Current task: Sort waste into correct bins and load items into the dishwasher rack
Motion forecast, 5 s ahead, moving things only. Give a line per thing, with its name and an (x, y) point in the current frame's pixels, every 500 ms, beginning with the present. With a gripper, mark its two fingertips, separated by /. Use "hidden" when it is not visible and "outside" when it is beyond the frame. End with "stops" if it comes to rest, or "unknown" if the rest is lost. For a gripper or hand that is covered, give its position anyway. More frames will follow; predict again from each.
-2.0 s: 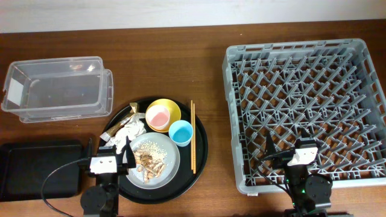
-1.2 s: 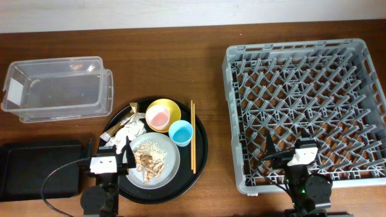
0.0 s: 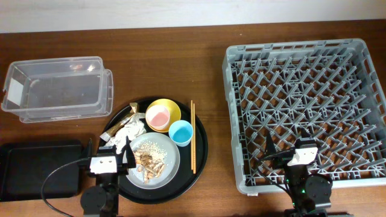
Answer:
small crumpled white napkin: (120, 139) (120, 139) (120, 139) (120, 139) (120, 139) (120, 139) (120, 140) (120, 141) (120, 142) (121, 142) (115, 147)
robot's left gripper: (92, 139)/(127, 137) (92, 139)/(127, 137) (92, 139)/(127, 137) (157, 148)/(178, 182) (135, 135)/(164, 159) (114, 125)/(146, 136) (112, 127)/(141, 128) (117, 127)/(134, 125) (119, 133)/(133, 131) (125, 135)/(125, 135) (119, 134)/(119, 134)

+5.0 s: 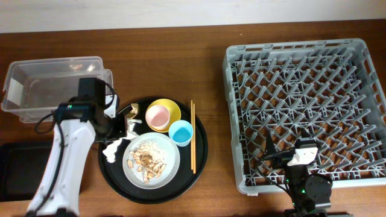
large crumpled white napkin: (127, 128) (121, 127) (92, 86) hidden (78, 88) stops
small crumpled white napkin: (115, 147) (119, 143) (121, 141) (122, 140) (122, 140) (122, 140) (122, 140) (122, 141) (120, 135) (116, 124) (113, 113)
robot's left gripper: (119, 134)/(119, 134) (111, 126)/(111, 126) (82, 83)/(82, 83) (50, 63)/(54, 61) (69, 94)/(98, 81) (107, 134)/(120, 126) (113, 140)/(127, 134) (116, 143)/(129, 138) (123, 143)/(133, 139) (127, 144)/(127, 144) (108, 105)/(108, 105)

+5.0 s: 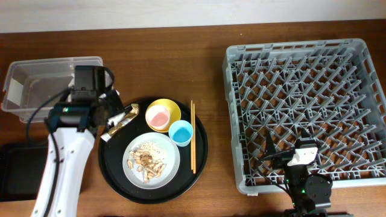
small crumpled white napkin: (113, 113) hidden hidden hidden hidden (65, 103) stops
gold wrapper: (121, 122) (121, 122) (121, 122) (121, 122) (121, 122) (121, 122) (121, 122) (121, 122) (111, 111) (94, 92) (78, 88)
robot's left gripper: (108, 105)/(108, 105) (50, 69)/(52, 67) (62, 98)/(88, 78) (106, 127)/(122, 112) (113, 137)/(117, 124) (123, 133)/(125, 120) (124, 135)/(125, 123) (122, 133)/(122, 121) (124, 129)/(124, 128) (105, 103)/(105, 103) (55, 78)/(55, 77)

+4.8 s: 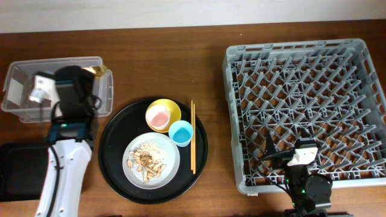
gold wrapper: (84, 81) (69, 99) (61, 110) stops
robot's left gripper: (73, 75)/(74, 74) (43, 102)/(51, 81) (63, 90)/(77, 65) (141, 119)/(166, 111) (171, 166)/(189, 168) (170, 176)/(184, 177) (167, 177)/(181, 178) (169, 177)/(182, 179) (167, 177)/(180, 179) (166, 176)/(177, 178) (169, 177)/(175, 178)

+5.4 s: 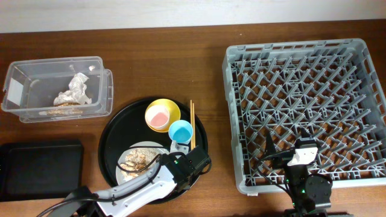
pale grey plate: (145, 168) (138, 168) (120, 152) (84, 136) (60, 142) (40, 146) (39, 145) (43, 144) (41, 144) (43, 138) (49, 141)
rice and shell food scraps: (140, 166) (134, 164) (115, 150) (80, 137) (62, 151) (45, 159) (44, 162) (50, 168) (54, 172) stops
robot's left gripper: (171, 177)/(171, 177) (167, 174)/(167, 174) (155, 154)/(155, 154) (117, 126)/(117, 126) (85, 121)/(85, 121) (50, 120)/(50, 120) (33, 122)/(33, 122) (29, 121)/(29, 121) (24, 126)/(24, 126) (23, 123)/(23, 123) (27, 125)/(27, 125)

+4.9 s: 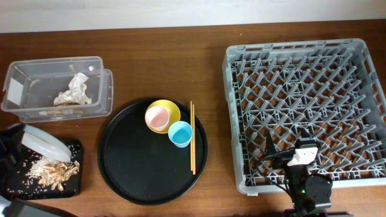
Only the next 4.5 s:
pale grey plate: (43, 143) (75, 141) (122, 163) (131, 173) (134, 171) (137, 169) stops
robot's left gripper: (23, 126)/(23, 126) (55, 114)/(55, 114) (134, 144)/(134, 144) (156, 164)/(156, 164) (155, 159)/(159, 158) (144, 152)/(165, 148) (61, 129)/(97, 109) (48, 144)/(83, 119) stops
robot's right gripper: (269, 132)/(300, 129) (269, 132)/(300, 129) (269, 132)/(300, 129) (269, 132)/(300, 129) (269, 132)/(300, 129) (269, 132)/(300, 129) (269, 132)/(300, 129) (267, 132)/(298, 128) (252, 173)/(257, 142) (290, 137)/(298, 123)

